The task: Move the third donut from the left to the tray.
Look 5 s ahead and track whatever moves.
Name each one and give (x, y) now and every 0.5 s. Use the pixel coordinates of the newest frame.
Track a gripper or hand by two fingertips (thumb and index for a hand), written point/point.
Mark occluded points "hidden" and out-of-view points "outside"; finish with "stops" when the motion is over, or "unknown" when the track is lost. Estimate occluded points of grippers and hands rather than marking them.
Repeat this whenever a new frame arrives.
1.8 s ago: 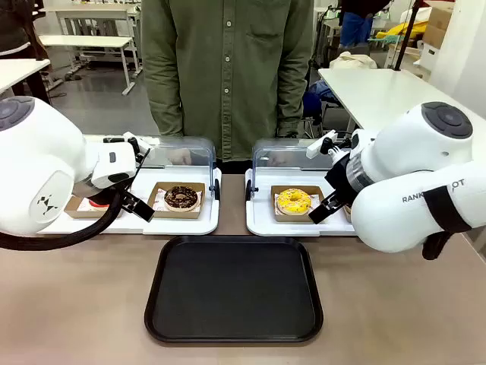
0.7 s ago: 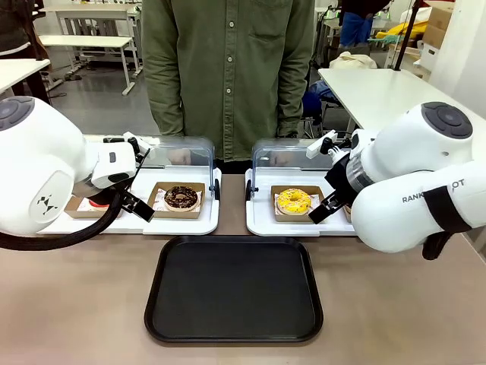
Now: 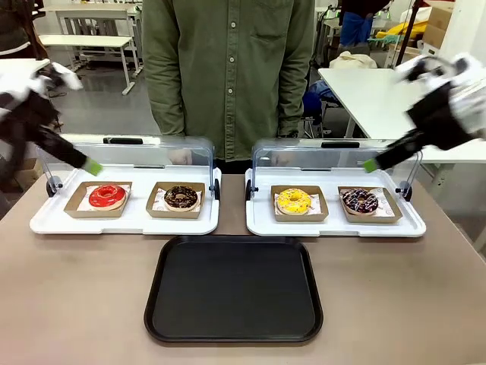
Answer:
hand on the right: (274, 164)/(280, 171) (274, 164)/(280, 171) (274, 164)/(280, 171) (274, 164)/(280, 171) (274, 164)/(280, 171) (275, 164)/(280, 171) (275, 164)/(280, 171) (275, 164)/(280, 171) (275, 164)/(280, 171) (275, 165)/(280, 171) (285, 131)/(288, 143)
robot's left gripper: (100, 173)/(83, 158) (16, 171)/(18, 154) outside outside/(2, 153) stops
robot's right gripper: (390, 152)/(367, 167) (465, 142)/(457, 154) outside outside outside stops

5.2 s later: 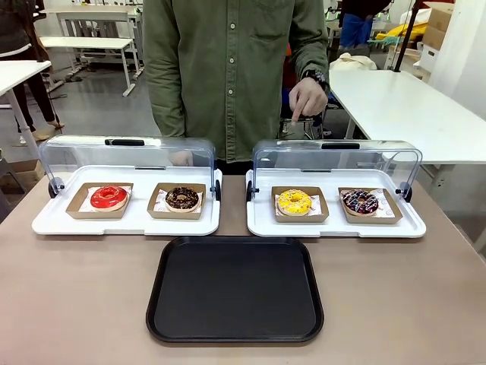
hand on the left: (191, 165)/(185, 172) (186, 165)/(180, 172) (174, 165)/(168, 172) (172, 166)/(165, 173) (186, 165)/(180, 172) (191, 165)/(185, 172) stops
hand on the right: (292, 109)/(293, 124) (289, 129)/(295, 147) (286, 131)/(293, 147) (286, 132)/(293, 147) (288, 131)/(293, 147) (290, 130)/(294, 147) stops
robot's right gripper: outside outside outside outside outside (396, 157)/(392, 178) (350, 192)/(348, 221) (344, 192)/(341, 222) (338, 193)/(338, 223) (325, 191)/(327, 220) (318, 195)/(322, 223)

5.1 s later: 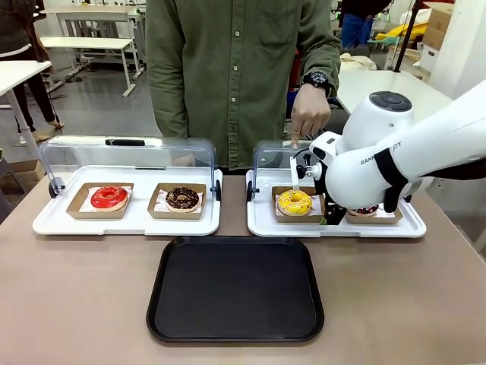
yellow sprinkled donut in cardboard box: (298, 204) (298, 204) (298, 204) (298, 203) (297, 202) (297, 201) (294, 183) (293, 186) (275, 210) (254, 227) (246, 241)
hand on the right: (294, 130)/(295, 148) (294, 130)/(295, 148) (294, 130)/(295, 148) (294, 130)/(295, 148) (294, 130)/(295, 148) (290, 120)/(292, 139) (278, 148)/(282, 159) (276, 163)/(283, 170) stops
robot's right gripper: (317, 195)/(321, 223) (319, 196)/(322, 223) (317, 205)/(319, 225) (317, 211)/(318, 221) (317, 218)/(317, 220) (316, 219)/(316, 219) (316, 196)/(316, 197) (315, 209)/(315, 210) (303, 237)/(303, 237) (275, 256)/(275, 257) (275, 258)/(275, 259)

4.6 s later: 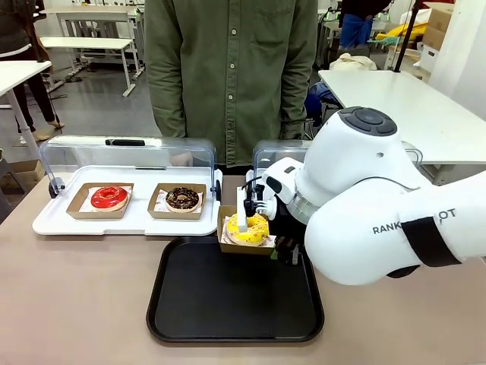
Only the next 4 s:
yellow sprinkled donut in cardboard box: (250, 230) (245, 244) (240, 257) (236, 268) (233, 275) stops
robot's right gripper: (273, 256)/(273, 257) (275, 259)/(275, 260) (271, 278)/(271, 279) (259, 298)/(259, 299) (258, 305)/(258, 306) (255, 284)/(254, 320) (256, 270)/(250, 306) (271, 261)/(265, 307) (268, 259)/(262, 306)

